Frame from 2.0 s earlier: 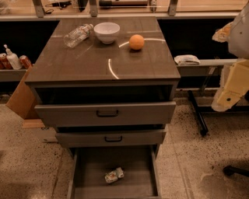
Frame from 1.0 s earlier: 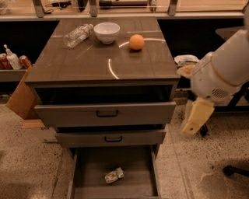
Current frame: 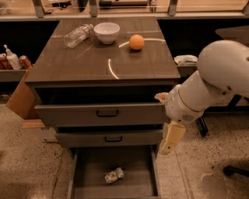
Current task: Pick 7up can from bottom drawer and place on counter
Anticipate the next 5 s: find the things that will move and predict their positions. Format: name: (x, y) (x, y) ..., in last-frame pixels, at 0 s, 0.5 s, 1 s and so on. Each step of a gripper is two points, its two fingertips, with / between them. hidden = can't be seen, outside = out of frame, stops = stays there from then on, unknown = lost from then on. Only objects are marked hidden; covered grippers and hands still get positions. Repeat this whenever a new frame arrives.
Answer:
robot gripper: (156, 97)/(163, 153) (149, 116)/(156, 170) (144, 127)/(149, 179) (140, 138)/(147, 185) (135, 148)/(143, 189) (133, 155)/(140, 196) (130, 156)/(138, 195) (126, 157)/(134, 193) (122, 158)/(130, 192) (118, 159)/(125, 192) (114, 161)/(122, 192)

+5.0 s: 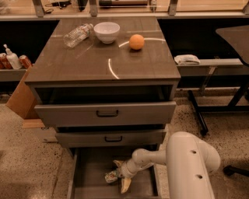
7up can: (114, 176) (114, 177) (112, 180) (115, 177) (121, 175) (124, 173) (122, 168) (121, 156) (120, 148) (120, 143) (123, 131)
robot gripper: (114, 161)/(122, 192) (113, 167)/(119, 190) (113, 173)/(116, 186) (117, 169)/(120, 184) (122, 168)/(125, 183) (124, 165)/(129, 181) (122, 160)/(128, 176) (120, 147)/(127, 164) (119, 138)/(127, 156) (119, 133)/(127, 151) (122, 120)/(130, 140)

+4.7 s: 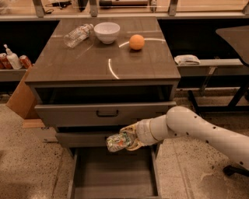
7up can: (121, 141) (124, 125) (130, 102) (134, 85) (135, 79) (134, 65) (133, 57) (131, 53) (129, 54) (128, 54) (127, 57)
robot gripper: (120, 131)/(128, 150) (123, 114)/(132, 134) (129, 90)/(138, 112) (134, 72)/(142, 95) (135, 67)/(141, 90) (135, 54)/(142, 76) (135, 46)/(141, 68) (135, 43)/(138, 64) (132, 44)/(135, 64) (131, 44)/(133, 64) (131, 38)/(136, 69)

